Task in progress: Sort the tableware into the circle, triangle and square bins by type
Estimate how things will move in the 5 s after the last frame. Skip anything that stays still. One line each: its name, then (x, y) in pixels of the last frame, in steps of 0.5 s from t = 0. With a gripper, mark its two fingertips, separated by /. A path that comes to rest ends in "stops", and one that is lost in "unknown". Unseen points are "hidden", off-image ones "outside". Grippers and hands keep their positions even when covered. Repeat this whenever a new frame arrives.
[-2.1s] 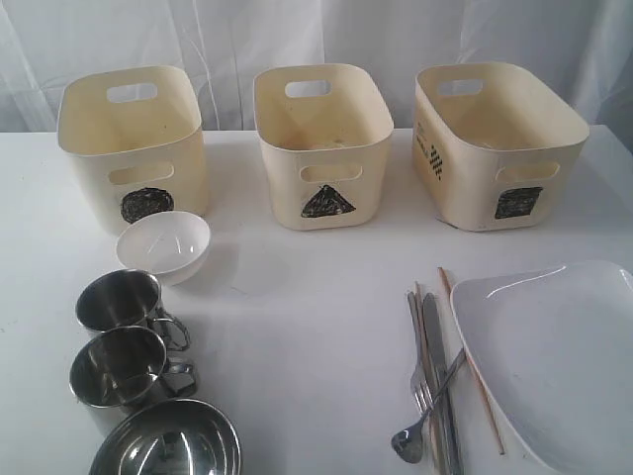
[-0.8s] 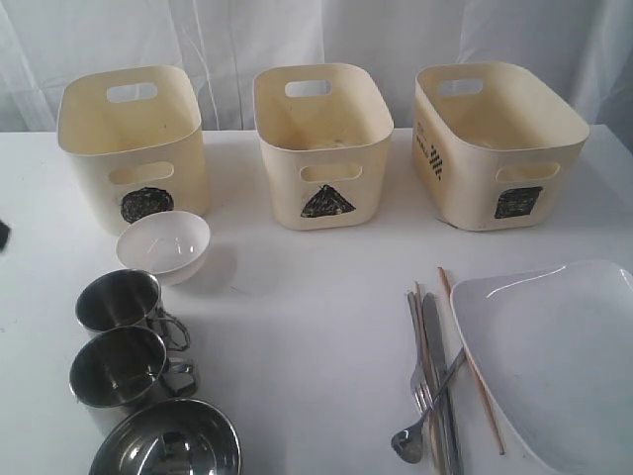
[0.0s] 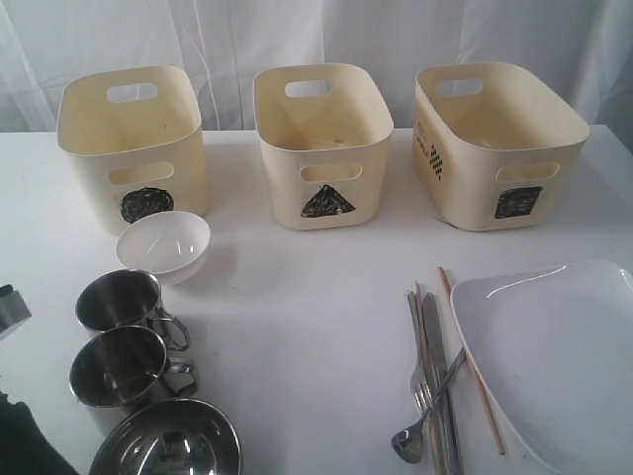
steel bowl: (166, 452) (166, 452) (166, 452) (161, 453) (147, 458) (159, 417) (159, 208) (75, 14) (136, 91) (141, 125) (146, 158)
robot's left gripper: outside (48, 452)/(95, 445) outside/(110, 473) outside/(108, 465) outside/(105, 473) outside (138, 201)/(138, 193) outside (103, 74)/(111, 75) (115, 83)/(151, 92) (105, 178)/(107, 178)

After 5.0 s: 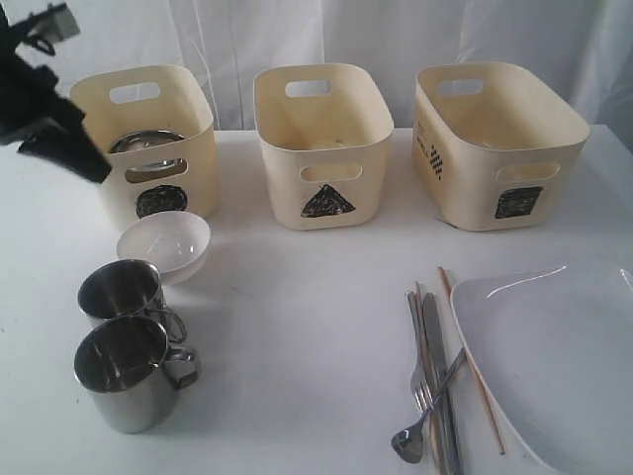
steel bowl: (146, 158) (146, 158) (146, 158) (146, 158) (146, 158) (146, 158) (144, 156) (139, 152) stops
steel mug: (127, 309) (128, 308) (129, 308) (130, 308) (105, 312) (60, 261) (77, 155) (143, 120) (153, 115) stops
steel mug: (130, 373) (130, 373) (130, 373) (130, 373) (112, 398) (90, 429) (90, 430) (90, 430) (90, 430) (90, 430) (61, 426)
robot's left gripper: (105, 178)/(107, 178) (79, 295)/(83, 295) (78, 282)/(82, 281) (65, 262)/(100, 257) (78, 312)/(119, 306) (14, 268)/(21, 269) outside (51, 99)/(104, 95) (57, 240)/(60, 240) (49, 279)/(52, 279) (37, 411)/(76, 418)

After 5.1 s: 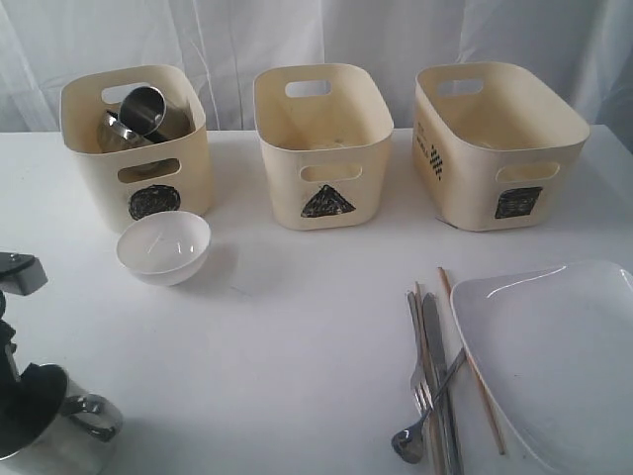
steel mug: (53, 426) (65, 423) (79, 425) (79, 425) (85, 348) (43, 120) (55, 63) (124, 155) (136, 170) stops
white bowl: (163, 247) (163, 247) (163, 247) (163, 247) (163, 247) (163, 247) (163, 247) (163, 247) (163, 247) (163, 247) (126, 156)
robot's left gripper: (36, 418)/(76, 429) (61, 414)/(98, 421) (71, 321)/(103, 332) (28, 367)/(61, 390) (58, 359)/(63, 362) (7, 47)/(15, 49) (80, 64)/(88, 65) (28, 86)/(69, 84) (14, 196)/(60, 190) (121, 261)/(152, 247) (102, 206)/(109, 205)

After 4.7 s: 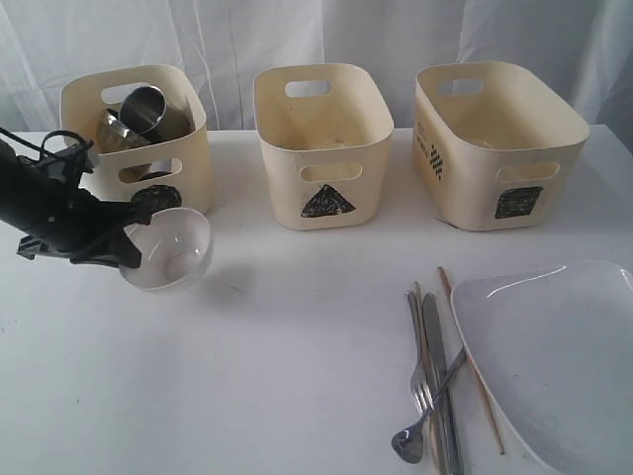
white bowl: (165, 249) (100, 93) (54, 2) (92, 89) (115, 142) stops
robot's left gripper: (137, 261)/(143, 259) (59, 80)/(66, 80) outside (81, 92)/(120, 93) outside/(23, 10) outside outside stops

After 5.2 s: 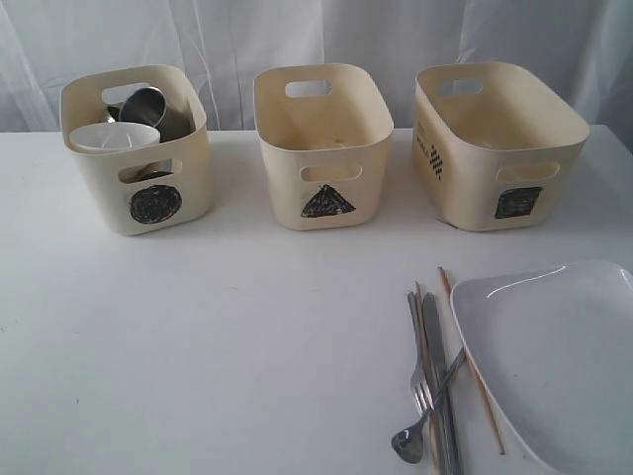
robot's right gripper: outside outside outside outside (365, 293)/(365, 293) (362, 327)/(394, 315) (389, 394)/(423, 386) (385, 387)/(419, 379) (383, 368)/(415, 360) (390, 359)/(422, 352) (397, 364)/(415, 360)

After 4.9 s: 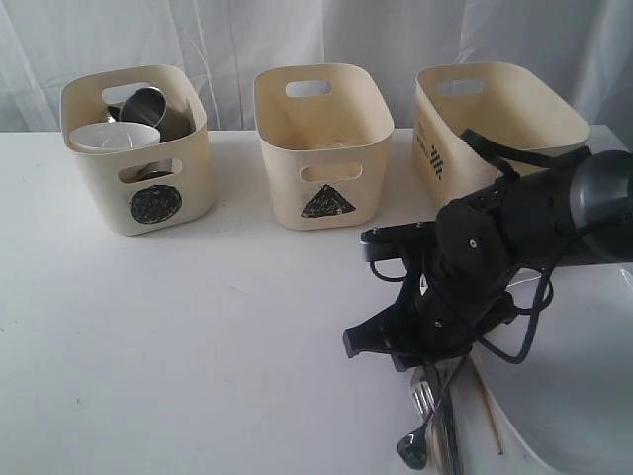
steel fork: (417, 362) (408, 364) (408, 364) (408, 364) (408, 364) (391, 351) (320, 218) (357, 42) (336, 155) (331, 178) (331, 178)
robot's right gripper: (393, 364)/(417, 359) (403, 357)/(403, 357) (391, 300)/(393, 300) (387, 366)/(430, 354) (391, 393)/(423, 383) (390, 375)/(393, 374) (326, 248)/(328, 247) (349, 62)/(355, 62) (339, 171)/(356, 169) (381, 442)/(397, 440) (386, 425)/(429, 421)

